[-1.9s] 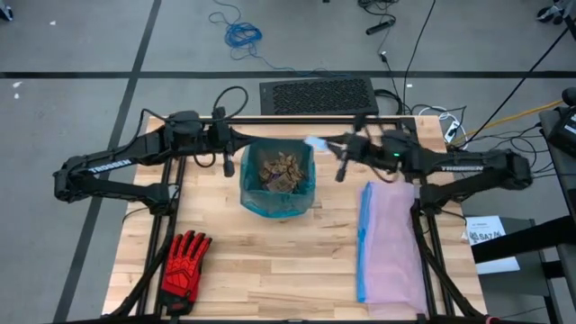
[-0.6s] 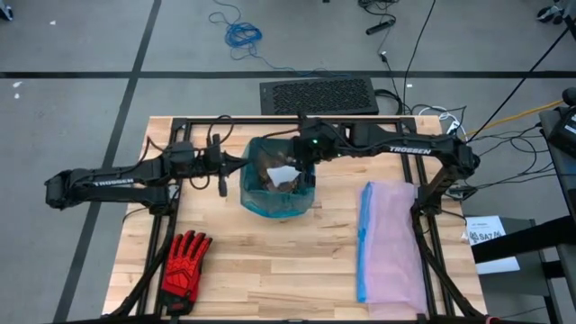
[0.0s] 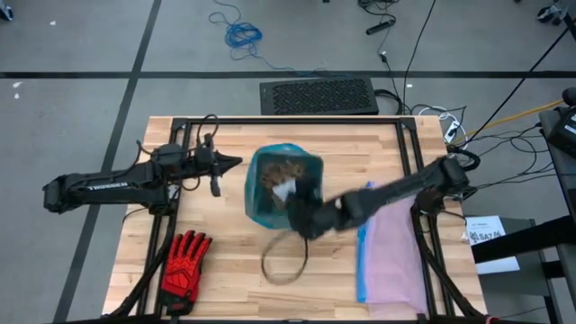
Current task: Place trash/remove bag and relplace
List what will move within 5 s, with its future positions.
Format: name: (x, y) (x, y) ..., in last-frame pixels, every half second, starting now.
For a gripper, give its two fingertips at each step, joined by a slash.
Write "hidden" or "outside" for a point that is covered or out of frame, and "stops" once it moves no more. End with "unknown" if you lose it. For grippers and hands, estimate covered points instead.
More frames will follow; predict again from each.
dark gray trash bin: (284, 185) (261, 184) (249, 169) (246, 157) (247, 157) (247, 157) (246, 153) (255, 141) (278, 136) (298, 141) (298, 148)
teal trash bag: (284, 185) (278, 187) (266, 166) (264, 153) (264, 153) (264, 153) (262, 151) (263, 138) (281, 132) (299, 138) (298, 147)
white paper scrap: (285, 189) hidden (284, 166) (284, 154) (284, 152) (283, 151) hidden (303, 120) (314, 116) (324, 116) hidden
robot's right gripper: (295, 207)/(293, 194) (289, 189)/(289, 176) (292, 188)/(294, 173) (288, 174)/(292, 162) (282, 170)/(283, 158) (277, 167)/(278, 156) (263, 162)/(263, 161) (258, 162)/(258, 161) (276, 151)/(276, 151) (296, 166)/(296, 166) (296, 172)/(296, 172)

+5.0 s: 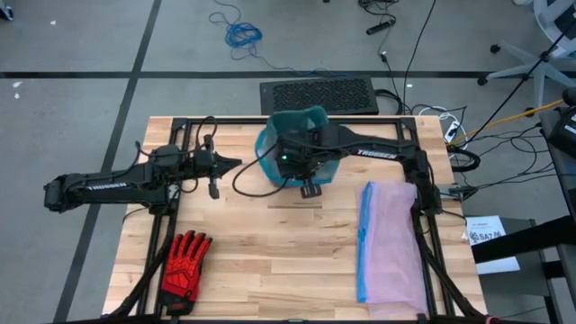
teal trash bag: (298, 147) (297, 150) (302, 154) (301, 155) (301, 156) (299, 156) (293, 158) stops
pile of brown scraps: hidden hidden hidden (314, 159) (311, 157) (310, 158) (305, 159) stops
robot's right gripper: (296, 172)/(296, 172) (292, 179)/(292, 179) (281, 178)/(278, 166) (289, 151)/(286, 144) (296, 135)/(296, 135) (292, 145)/(292, 145) (275, 151)/(275, 151) (293, 148)/(293, 148) (294, 158)/(294, 158) (292, 162)/(292, 162) (286, 156)/(286, 156)

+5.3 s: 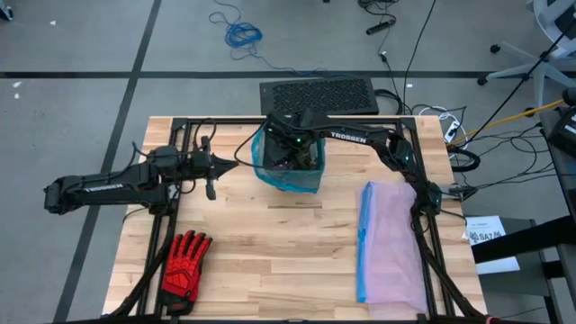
dark gray trash bin: (290, 157) (286, 158) (286, 158) (286, 158) (286, 158) (286, 158) (286, 158) (286, 158) (286, 158) (282, 159) (277, 159)
teal trash bag: (289, 156) (286, 157) (286, 157) (286, 157) (286, 157) (286, 157) (287, 157) (287, 157) (285, 155) (280, 154) (275, 154)
white paper scrap: (313, 150) (310, 152) (310, 152) (310, 152) (310, 152) (310, 152) (310, 152) (310, 152) (310, 152) (304, 153) (298, 155)
pile of brown scraps: (301, 157) (298, 159) (298, 159) (298, 159) (298, 159) (298, 159) (298, 159) (298, 159) (298, 159) (293, 160) (286, 160)
robot's left gripper: (239, 164)/(239, 164) (239, 162)/(239, 162) (237, 156)/(237, 156) (235, 151)/(235, 151) (237, 148)/(237, 148) (245, 150)/(248, 152) (254, 151)/(257, 154) (259, 149)/(260, 150) (248, 138)/(248, 139) (244, 129)/(244, 129) (242, 129)/(242, 129)
robot's right gripper: (280, 159)/(280, 159) (277, 158)/(277, 158) (271, 148)/(271, 148) (288, 132)/(288, 132) (307, 117)/(307, 117) (309, 118)/(309, 118) (309, 118)/(309, 118) (311, 120)/(311, 120) (311, 111)/(311, 111) (332, 116)/(332, 116) (304, 144)/(304, 144)

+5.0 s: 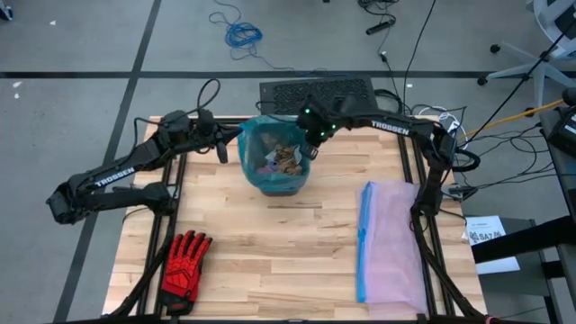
dark gray trash bin: (277, 159) (264, 161) (261, 160) (260, 161) (260, 161) (259, 162) stops
teal trash bag: (275, 154) (262, 154) (259, 154) (259, 155) (259, 156) (258, 158) (256, 160) stops
white paper scrap: (298, 155) (284, 162) (281, 163) (280, 164) (280, 165) (279, 166) hidden hidden hidden hidden hidden
pile of brown scraps: (286, 160) (274, 165) (270, 165) (269, 165) (269, 166) (268, 167) stops
robot's left gripper: (242, 129)/(242, 129) (234, 118)/(234, 118) (234, 121)/(234, 121) (238, 128)/(238, 128) (241, 129)/(241, 129) (240, 127)/(240, 127) (241, 130)/(241, 130) (245, 143)/(245, 143) (253, 153)/(253, 153) (255, 152)/(255, 152) (253, 143)/(253, 143)
robot's right gripper: (304, 144)/(304, 144) (301, 138)/(301, 138) (290, 113)/(290, 107) (287, 105)/(287, 99) (276, 124)/(276, 121) (261, 145)/(261, 145) (265, 130)/(266, 124) (274, 109)/(274, 102) (269, 122)/(268, 117) (265, 131)/(265, 131) (258, 132)/(258, 132)

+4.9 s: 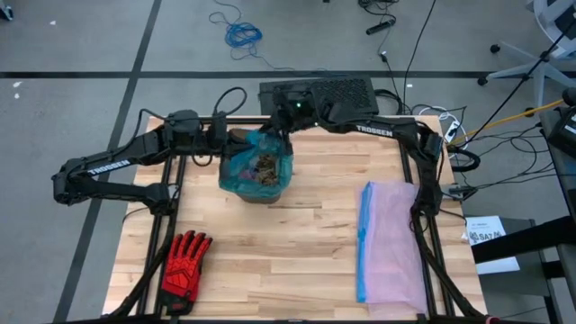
robot's left gripper: (254, 145)/(254, 145) (249, 142)/(249, 142) (235, 135)/(235, 135) (235, 138)/(235, 138) (237, 142)/(237, 142) (242, 147)/(242, 147) (244, 147)/(244, 147) (244, 150)/(244, 150) (250, 166)/(250, 166) (255, 188)/(255, 188) (257, 193)/(257, 193)
robot's right gripper: (259, 131)/(259, 131) (258, 140)/(258, 140) (271, 134)/(271, 134) (272, 131)/(273, 124) (277, 117)/(277, 108) (262, 133)/(261, 126) (254, 145)/(254, 145) (258, 139)/(258, 139) (268, 137)/(265, 131) (261, 158)/(253, 147) (254, 173)/(248, 163)

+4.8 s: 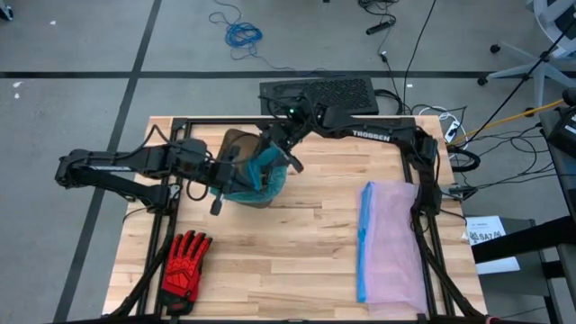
teal trash bag: (256, 174) (255, 175) (253, 175) (253, 172) (252, 170) (253, 171) (250, 172) (247, 167) (250, 164) (252, 162) (252, 158)
robot's left gripper: (257, 190)/(257, 190) (257, 192)/(257, 192) (254, 183)/(254, 183) (245, 169)/(245, 169) (239, 165)/(239, 165) (240, 166)/(240, 166) (239, 162)/(239, 162) (235, 152)/(235, 152) (233, 147)/(233, 147) stops
robot's right gripper: (259, 171)/(251, 160) (247, 176)/(247, 175) (252, 163)/(252, 163) (264, 158)/(264, 157) (271, 135)/(271, 122) (272, 149)/(268, 138) (261, 156)/(261, 155) (257, 145)/(257, 145) (274, 162)/(272, 152) (280, 213)/(276, 203) (269, 201)/(268, 194)

